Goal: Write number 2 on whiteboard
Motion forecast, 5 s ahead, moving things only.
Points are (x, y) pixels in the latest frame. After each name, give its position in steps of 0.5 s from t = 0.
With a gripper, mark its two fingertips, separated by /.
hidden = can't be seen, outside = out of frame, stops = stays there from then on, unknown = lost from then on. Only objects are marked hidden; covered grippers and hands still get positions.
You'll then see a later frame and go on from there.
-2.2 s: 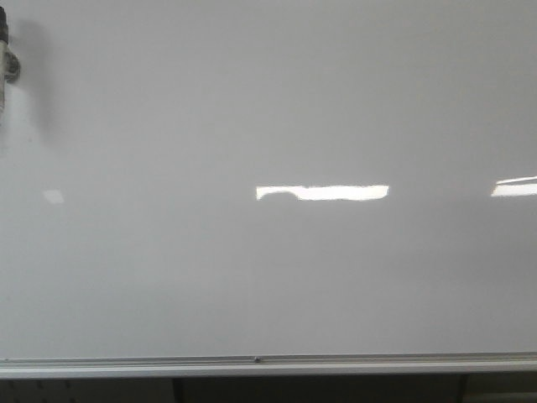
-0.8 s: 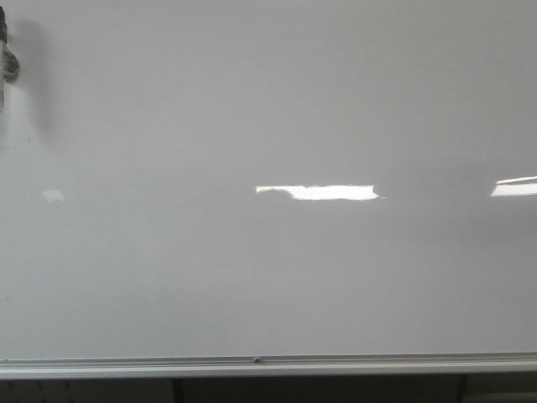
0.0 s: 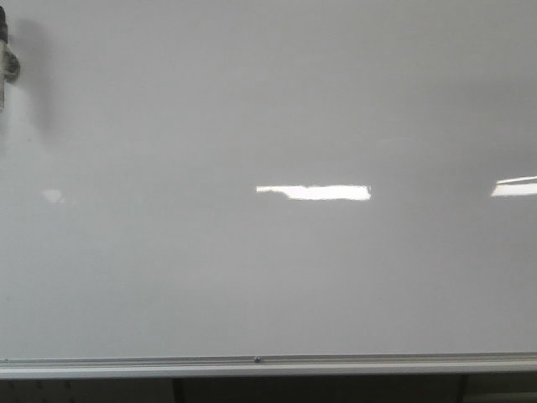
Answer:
black-tipped marker with taped magnet: (3, 64) (3, 64) (3, 64) (3, 64) (3, 64) (3, 64) (3, 64) (3, 63) (3, 49) (25, 26) (152, 46)
left gripper: outside outside outside outside outside outside (22, 46)/(23, 94) (28, 55)/(17, 102) (30, 55)/(10, 102) outside outside

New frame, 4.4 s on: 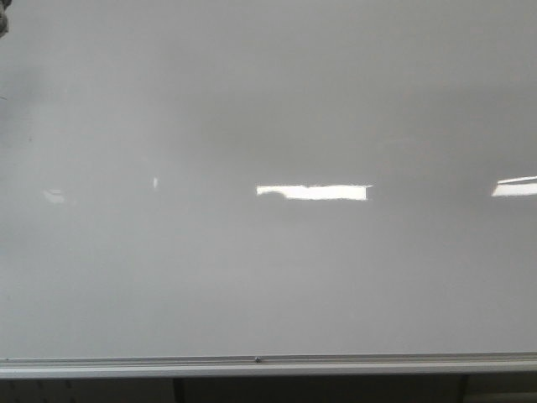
black-tipped marker with taped magnet: (2, 22) (129, 42) (256, 62) (309, 69) (298, 76) (296, 77) (326, 70) (360, 62) (411, 52) (462, 43) (487, 39)
left gripper: outside outside (265, 144)/(280, 121) (267, 142)/(282, 118) (258, 148)/(272, 125) (257, 149)/(271, 127) (188, 109)/(202, 85) (132, 75)/(145, 50) outside outside outside
right gripper: outside outside (438, 111)/(403, 82) (420, 99)/(388, 72) (416, 96)/(382, 67) (395, 76)/(363, 44) (412, 68)/(383, 40) (432, 60)/(408, 39) (464, 52)/(453, 45) (496, 45)/(498, 50) (507, 43)/(517, 58)

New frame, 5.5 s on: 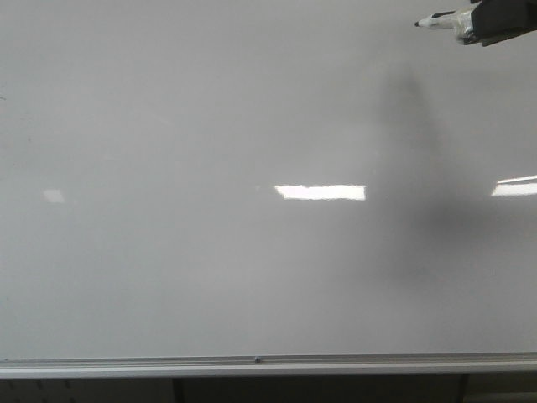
black-tipped marker with taped magnet: (461, 22) (456, 39) (449, 90) (456, 85) (468, 63) (432, 101) (406, 139) (406, 141) (407, 142) (364, 118) (198, 44)
left gripper: outside outside outside outside outside outside (250, 153)/(267, 117) (346, 195)/(364, 164) (350, 182)/(366, 155) (317, 149)/(325, 130) (172, 65)/(151, 60)
right gripper: (475, 25)/(484, 39) (467, 42)/(474, 57) (454, 106)/(462, 117) (471, 112)/(474, 112) (497, 100)/(492, 88) (498, 150)/(483, 114) (490, 190)/(470, 143) (490, 190)/(470, 143) (490, 190)/(470, 144) (495, 208)/(463, 126) outside

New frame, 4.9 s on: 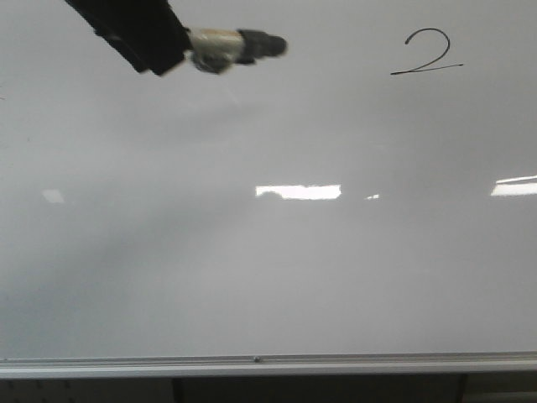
black-tipped marker with taped magnet: (198, 44) hidden hidden (3, 52) (2, 64) (2, 69) stops
left gripper: (172, 65)/(151, 60) outside outside (23, 76)/(0, 82) (30, 94)/(12, 103) outside outside outside outside outside outside

